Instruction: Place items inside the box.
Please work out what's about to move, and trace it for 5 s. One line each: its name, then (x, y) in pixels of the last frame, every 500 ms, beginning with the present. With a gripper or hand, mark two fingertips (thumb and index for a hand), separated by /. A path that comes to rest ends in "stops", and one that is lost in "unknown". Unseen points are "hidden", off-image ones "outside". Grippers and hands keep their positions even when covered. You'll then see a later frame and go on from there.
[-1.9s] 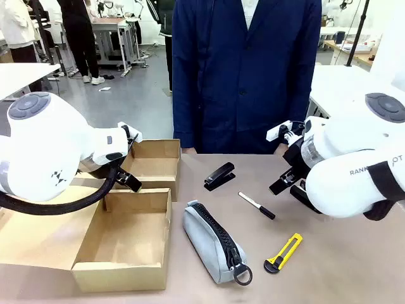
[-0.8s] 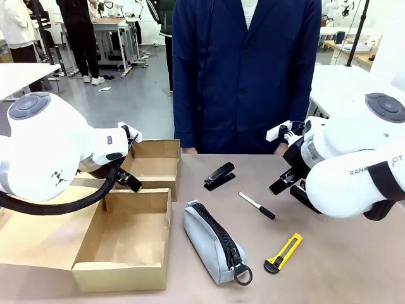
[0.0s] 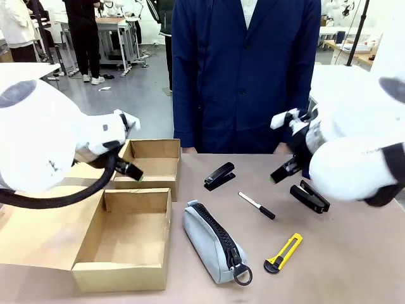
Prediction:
black stapler: (310, 196) (310, 196) (310, 196) (310, 196) (310, 196) (310, 196) (308, 195) (287, 182) (216, 138) (155, 157) (143, 166)
hand on the left: (195, 160)/(190, 168) (195, 160)/(190, 168) (195, 160)/(190, 168) (195, 160)/(190, 168) (195, 160)/(190, 168) (195, 159)/(190, 168) (197, 157)/(192, 165) (203, 149)/(197, 159) (209, 133)/(203, 147) (163, 156)/(150, 164) (154, 156)/(139, 162)
hand on the right: (274, 156)/(278, 166) (274, 155)/(278, 165) (273, 155)/(277, 165) (273, 155)/(277, 165) (273, 155)/(277, 164) (270, 159)/(279, 165) (297, 184)/(318, 196) (284, 182)/(304, 196) (238, 128)/(242, 146) (253, 146)/(257, 154) (263, 155)/(268, 163)
robot's left gripper: (140, 178)/(117, 166) (87, 130)/(68, 123) outside outside outside stops
robot's right gripper: (295, 166)/(272, 178) (352, 136)/(328, 127) outside outside outside outside outside/(393, 163) outside outside outside (365, 208)/(337, 195)

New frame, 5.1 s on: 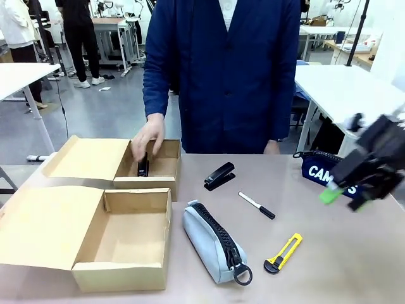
white pen with black cap: (258, 206) (258, 206) (258, 206) (258, 206) (258, 206) (258, 206) (258, 206) (256, 203) hidden hidden (136, 170)
light grey pencil case: (215, 243) (215, 243) (215, 243) (215, 243) (215, 243) (215, 243) (215, 243) (213, 244) (210, 241) (207, 228) (204, 215)
hand on the left: (154, 154)/(139, 160) outside outside outside outside (215, 130)/(212, 141) (251, 188)/(247, 196) (254, 198)/(248, 204) outside outside (175, 134)/(160, 142)
robot's right gripper: (346, 211)/(318, 203) (314, 217)/(287, 218) (295, 225)/(268, 231) (246, 224)/(214, 236) (232, 228)/(201, 241) (227, 238)/(196, 252) (216, 247)/(209, 251) (220, 246)/(209, 251) (217, 248)/(213, 250) (218, 247)/(215, 249) (228, 227)/(224, 228)

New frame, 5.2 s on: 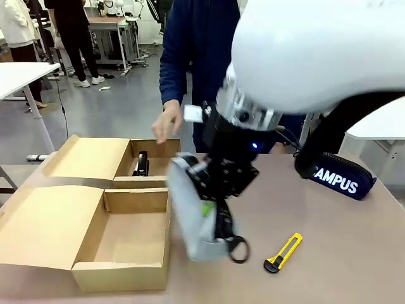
light grey pencil case: (203, 210) (170, 210) (146, 215) (122, 220) (108, 227) (111, 234) (117, 235) (119, 235) (121, 233) stops
navy CAMPUS pencil case: (337, 175) (337, 175) (337, 175) (337, 175) (337, 175) (337, 175) (337, 175) (336, 175) (318, 170) (270, 157) (214, 146)
hand on the left: (175, 134)/(160, 142) outside outside outside outside outside outside outside outside (209, 147)/(199, 150) (183, 138)/(172, 143)
hand on the right: (270, 155)/(275, 164) outside outside outside (263, 156)/(268, 165) (275, 155)/(282, 162) (305, 151)/(316, 154) (326, 157)/(349, 160) (311, 161)/(336, 166) (292, 149)/(308, 161) outside
robot's right gripper: (213, 214)/(208, 215) (158, 221)/(153, 221) (148, 218)/(143, 217) (114, 215)/(109, 214) (108, 220)/(103, 220) (113, 232)/(108, 232) (119, 238)/(115, 237) (133, 234)/(99, 230) (132, 235)/(98, 230) (132, 233)/(92, 228) (124, 225)/(77, 220)

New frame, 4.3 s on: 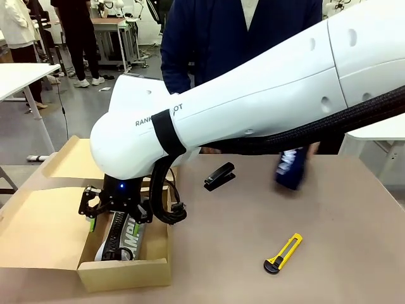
navy CAMPUS pencil case: (292, 161) (236, 151) (181, 140) (158, 153) (163, 161) stops
hand on the left: (220, 151)/(210, 153) (194, 141)/(183, 146) (168, 132)/(156, 139) (157, 145)/(146, 153) (168, 155)/(156, 164) (170, 159)/(157, 167) (173, 163)/(161, 166) (191, 155)/(183, 161) outside outside (190, 155)/(185, 163)
hand on the right: (292, 149)/(308, 161) outside outside outside outside (280, 156)/(285, 165) (276, 155)/(281, 164) (269, 155)/(274, 164) (263, 155)/(268, 163) (265, 155)/(270, 164) (264, 154)/(269, 160)
robot's right gripper: (132, 234)/(94, 229) (129, 227)/(88, 221) (149, 255)/(95, 258) (204, 278)/(157, 274) (214, 231)/(175, 210) (361, 109)/(366, 53) outside outside outside outside outside

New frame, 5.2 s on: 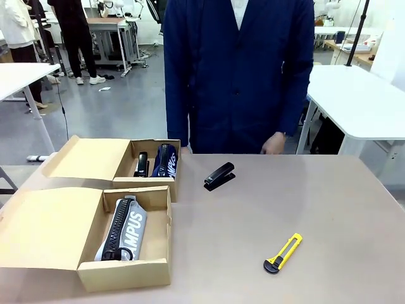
yellow utility knife: (283, 254) (283, 254) (279, 241) (267, 207) (231, 140) (175, 136) (154, 160) (150, 166) stops
hand on the left: (190, 155)/(185, 163) (193, 153)/(187, 161) (196, 153)/(190, 160) (205, 149)/(199, 157) (219, 132)/(216, 146) (175, 134)/(166, 140) (154, 155)/(147, 163) (166, 156)/(159, 165) (186, 153)/(180, 161) outside outside
hand on the right: (262, 152)/(268, 158) (267, 200)/(273, 216) (270, 213)/(274, 229) (268, 190)/(267, 200) (250, 131)/(246, 135) (257, 134)/(255, 140) (275, 152)/(279, 160) outside outside outside outside
robot's right gripper: outside outside outside outside outside outside (305, 199)/(317, 220) (313, 196)/(330, 219) (236, 163)/(248, 190) (230, 168)/(243, 193) (218, 165)/(233, 185)

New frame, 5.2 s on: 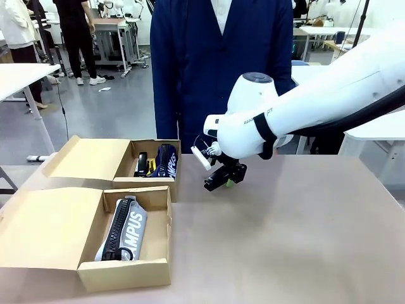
black stapler: (220, 177) (220, 177) (221, 178) (231, 184) (279, 207) (292, 213) (295, 214) (297, 215) (246, 221) (242, 208) (230, 211)
cardboard box with hinged lid: (120, 165) (120, 165) (120, 165) (120, 165) (120, 164) (127, 165) (137, 166) (147, 168) stops
hand on the left: outside outside (191, 154)/(185, 161) (168, 141)/(162, 146) (117, 123)/(116, 136) (126, 125)/(123, 136) (152, 132)/(144, 138) (178, 139)/(165, 140) (181, 136)/(167, 146) (187, 151)/(178, 152) outside
hand on the right: outside outside outside (184, 111)/(180, 118) (171, 156)/(163, 165) (168, 165)/(163, 177) (168, 162)/(168, 177) (168, 159)/(173, 176) (171, 167)/(184, 185) (227, 147)/(232, 155) outside
robot's right gripper: (212, 166)/(227, 184) (216, 179)/(222, 186) (218, 182)/(220, 183) (226, 183)/(231, 189) (265, 205)/(270, 214) (276, 208)/(280, 217) (276, 208)/(280, 217) (284, 210)/(288, 220) (240, 217)/(240, 226) (237, 205)/(234, 212) (227, 208)/(223, 215)

